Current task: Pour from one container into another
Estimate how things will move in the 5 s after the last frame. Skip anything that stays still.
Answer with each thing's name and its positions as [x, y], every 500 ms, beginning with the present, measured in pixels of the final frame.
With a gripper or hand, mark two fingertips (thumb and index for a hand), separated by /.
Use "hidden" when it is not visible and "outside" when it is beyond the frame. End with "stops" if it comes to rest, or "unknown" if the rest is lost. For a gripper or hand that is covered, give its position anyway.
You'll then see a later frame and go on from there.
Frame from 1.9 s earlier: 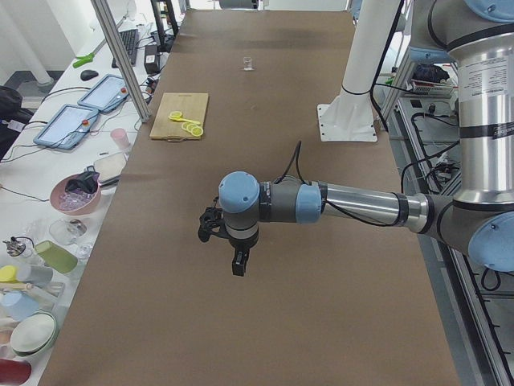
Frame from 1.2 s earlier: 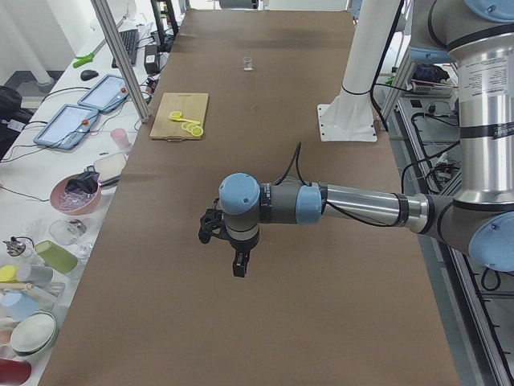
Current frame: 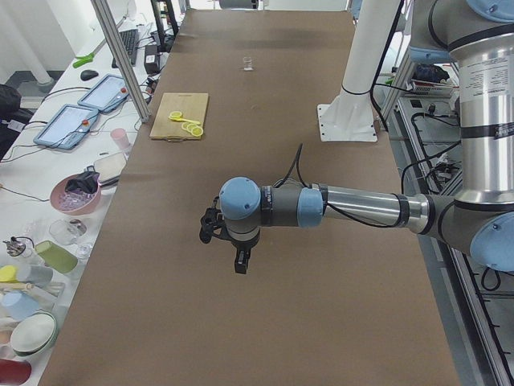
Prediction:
human hand: outside outside outside outside outside outside outside [4, 112]/[3, 121] [10, 113]/[11, 121] [22, 115]/[26, 121] [24, 115]/[28, 121]
robot's left gripper: [244, 267]/[250, 238] [239, 264]/[246, 236] [229, 259]/[237, 230] [219, 255]/[227, 227] [208, 247]/[216, 219] [204, 222]/[211, 197] [212, 203]/[217, 181] [215, 197]/[220, 176] [220, 192]/[225, 173] [230, 191]/[233, 171] [243, 197]/[245, 177]
robot's right gripper: [255, 12]/[257, 5] [254, 11]/[255, 5] [253, 15]/[253, 8] [251, 18]/[250, 12] [251, 24]/[247, 19] [254, 35]/[247, 31] [257, 42]/[248, 38] [258, 51]/[250, 46] [258, 56]/[250, 50] [256, 56]/[247, 50] [254, 58]/[246, 53]

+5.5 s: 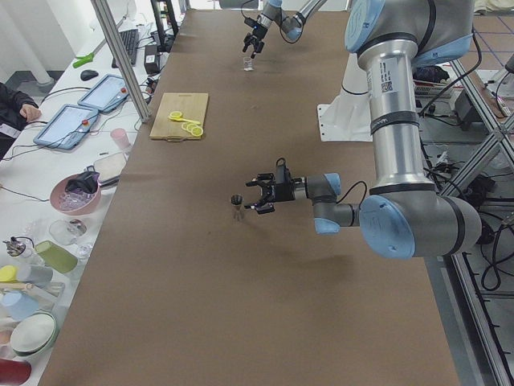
small clear glass cup: [248, 64] [248, 64] [248, 64] [248, 64] [248, 64] [248, 64] [248, 63] [248, 60] [248, 56] [248, 50] [248, 48]
human hand: [24, 115]/[29, 121] [24, 115]/[28, 121] [24, 115]/[28, 121] [24, 115]/[28, 121] [24, 115]/[28, 121] [24, 115]/[28, 121] [22, 114]/[25, 121] [11, 111]/[12, 119] [2, 109]/[2, 117] outside outside
robot's left gripper: [244, 206]/[246, 185] [243, 207]/[245, 187] [241, 211]/[242, 192] [238, 215]/[239, 196] [236, 216]/[237, 197] [236, 218]/[237, 199] [236, 219]/[236, 200] [236, 218]/[236, 200] [235, 217]/[235, 203] [233, 212]/[234, 208] [233, 211]/[233, 206]
robot's right gripper: [252, 61]/[244, 55] [254, 65]/[246, 59] [253, 70]/[245, 63] [251, 72]/[244, 65] [251, 71]/[244, 64] [251, 70]/[245, 65] [249, 69]/[245, 65] [248, 68]/[244, 64] [249, 62]/[244, 59] [251, 55]/[244, 53] [252, 53]/[245, 51]

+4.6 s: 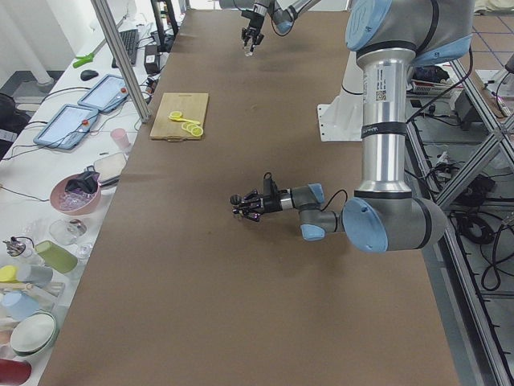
steel jigger: [237, 207] [236, 206] [238, 194] [240, 181] [241, 165] [240, 144] [243, 131] [245, 118] hidden hidden hidden
robot's left gripper: [233, 212]/[233, 208] [233, 210]/[233, 206] [233, 203]/[233, 199] [237, 187]/[238, 184] [238, 169]/[240, 166] [238, 148]/[241, 145] [241, 132]/[245, 131] [242, 121]/[246, 120] [243, 115]/[247, 115] [240, 109]/[244, 109] [238, 101]/[242, 101]

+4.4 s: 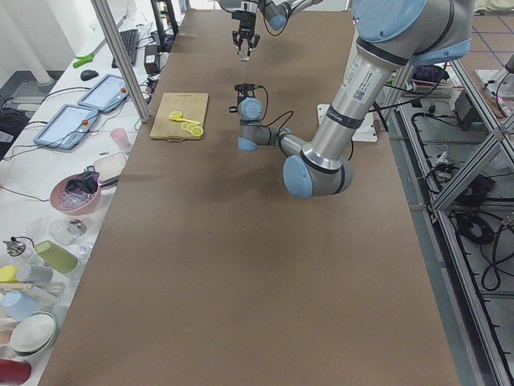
small clear glass cup: [244, 54] [245, 56] [246, 59] [247, 61] [249, 61] stops
robot's left gripper: [241, 110]/[245, 110] [238, 103]/[242, 102] [238, 96]/[242, 96] [243, 93]/[247, 93] [245, 93]/[249, 93] stops
robot's right gripper: [248, 59]/[239, 58] [250, 60]/[241, 59] [251, 65]/[243, 64] [250, 68]/[242, 66] [253, 71]/[244, 70] [256, 71]/[247, 69] [258, 71]/[249, 70] [260, 72]/[250, 71] [259, 72]/[250, 72] [257, 74]/[248, 73] [256, 75]/[247, 75]

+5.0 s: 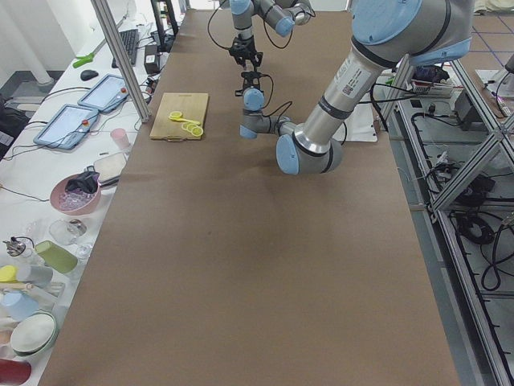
steel jigger: hidden hidden hidden hidden hidden hidden hidden hidden hidden [234, 111] [225, 119]
small clear glass cup: [250, 65] [250, 65] [250, 64] [250, 63] [249, 61] [246, 57] [242, 54] [241, 50] [246, 47] [250, 44] [253, 40]
robot's left gripper: [247, 93]/[251, 93] [247, 93]/[251, 93] [247, 92]/[251, 92] [248, 91]/[251, 91] [248, 91]/[251, 91] [248, 91]/[251, 91] [248, 94]/[252, 94] [247, 97]/[251, 97] [242, 104]/[246, 104] [232, 113]/[236, 112] [222, 119]/[226, 119]
robot's right gripper: [256, 75]/[247, 75] [257, 74]/[248, 73] [257, 73]/[248, 73] [257, 73]/[247, 73] [255, 69]/[245, 68] [252, 66]/[243, 64] [245, 62]/[237, 58] [242, 57]/[235, 52] [246, 54]/[240, 50] [253, 50]/[247, 45] [255, 44]/[249, 40]

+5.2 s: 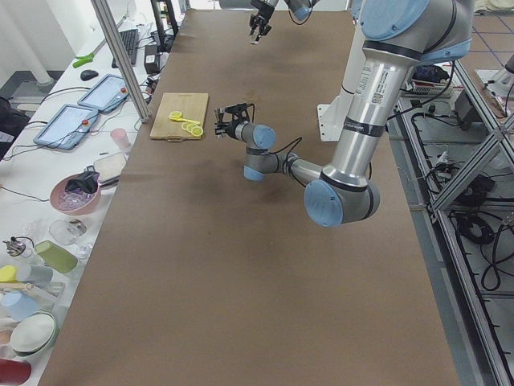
steel jigger: [220, 123] [225, 142] [230, 160] [240, 177] [244, 186] [246, 192] [249, 198] [250, 202] stops
robot's left gripper: [217, 125]/[221, 124] [217, 143]/[221, 141] [226, 165]/[228, 162] [236, 182]/[237, 179] [241, 191]/[242, 188] [244, 198]/[244, 194] [245, 203]/[246, 199] [246, 207]/[246, 203] stops

